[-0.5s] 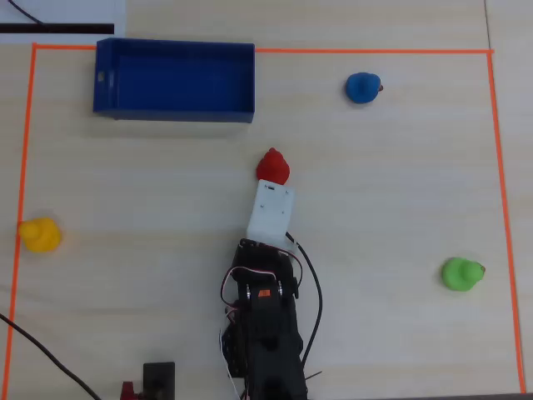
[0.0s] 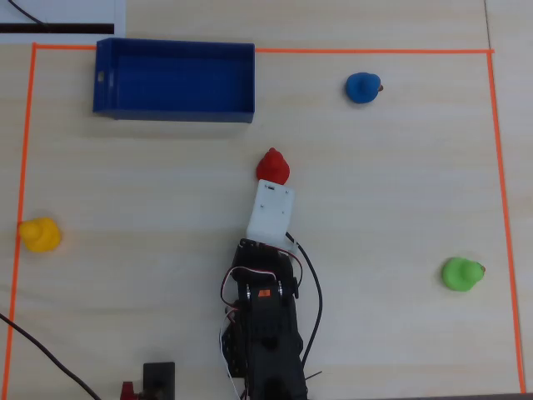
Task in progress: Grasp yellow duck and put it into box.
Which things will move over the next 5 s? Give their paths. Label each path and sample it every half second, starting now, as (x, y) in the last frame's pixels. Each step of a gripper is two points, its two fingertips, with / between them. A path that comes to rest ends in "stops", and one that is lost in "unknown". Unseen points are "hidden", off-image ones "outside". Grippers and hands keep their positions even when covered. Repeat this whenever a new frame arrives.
gripper: (257, 246)/(257, 246) (257, 246)/(257, 246) (257, 246)/(257, 246) (257, 246)/(257, 246) (257, 246)/(257, 246) (257, 246)/(257, 246) (257, 246)/(257, 246) (225, 155)/(225, 155) (160, 153)/(148, 161) (131, 156)/(105, 174) (95, 176)/(69, 193)

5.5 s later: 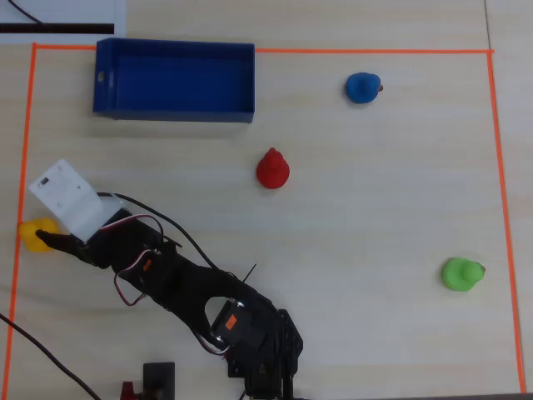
gripper: (63, 203)/(38, 223) (32, 223)/(14, 252) (33, 209)/(14, 236) (30, 213)/(12, 239) (29, 215)/(11, 240) (26, 217)/(15, 232) (32, 193)/(29, 197) (137, 62)/(132, 63) (190, 66)/(185, 66) (193, 55)/(171, 55) (194, 82)/(194, 82)

